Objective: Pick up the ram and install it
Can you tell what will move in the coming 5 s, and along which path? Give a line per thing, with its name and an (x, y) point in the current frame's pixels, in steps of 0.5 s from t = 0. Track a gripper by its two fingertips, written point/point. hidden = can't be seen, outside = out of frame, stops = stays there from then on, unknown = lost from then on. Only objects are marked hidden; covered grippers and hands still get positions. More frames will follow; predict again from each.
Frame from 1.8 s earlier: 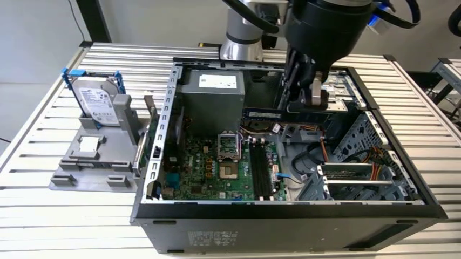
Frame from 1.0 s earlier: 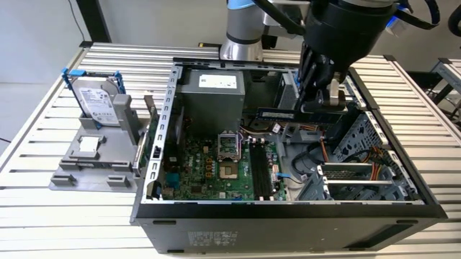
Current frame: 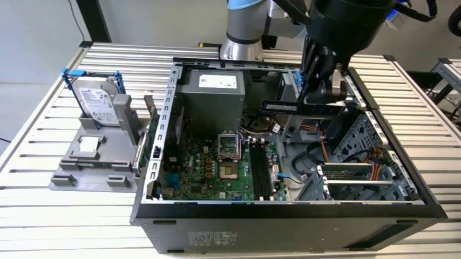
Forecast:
blue RAM stick: (303, 109) (302, 102) (301, 97) stops
gripper: (302, 109)/(302, 109) (300, 102)/(300, 102) (299, 96)/(299, 96) stops

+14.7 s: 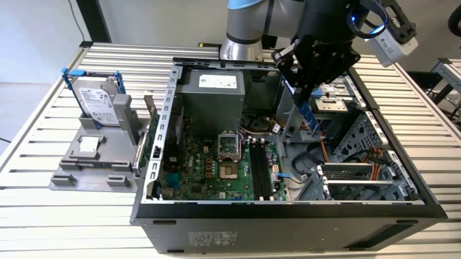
blue RAM stick: (300, 104) (300, 104) (300, 106) (298, 109) (296, 113) (295, 116) (294, 119) (293, 120) (292, 121) (290, 124) (288, 128)
gripper: (299, 101)/(299, 101) (299, 101)/(299, 101) (299, 102)/(299, 102) (298, 106)/(298, 106) (296, 109)/(296, 109) (295, 113)/(295, 113) (294, 116)/(294, 116) (293, 117)/(293, 117) (293, 118)/(293, 118) (290, 120)/(290, 120) (287, 123)/(287, 123)

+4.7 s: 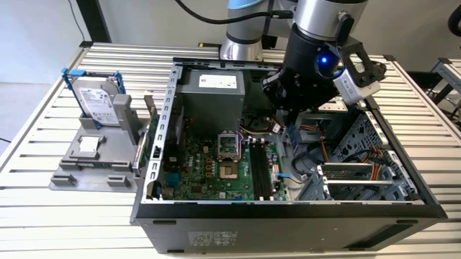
blue RAM stick: (289, 126) (287, 130) (285, 134) (283, 137) (282, 141) (280, 144) (279, 147) (277, 151) (275, 155) (273, 159) (271, 163)
gripper: (289, 122)/(289, 122) (285, 125)/(285, 125) (283, 128)/(283, 128) (282, 132)/(282, 132) (282, 139)/(282, 139) (280, 142)/(280, 142) (279, 144)/(279, 144) (277, 147)/(277, 147) (274, 150)/(274, 150) (272, 153)/(272, 153) (271, 156)/(271, 156)

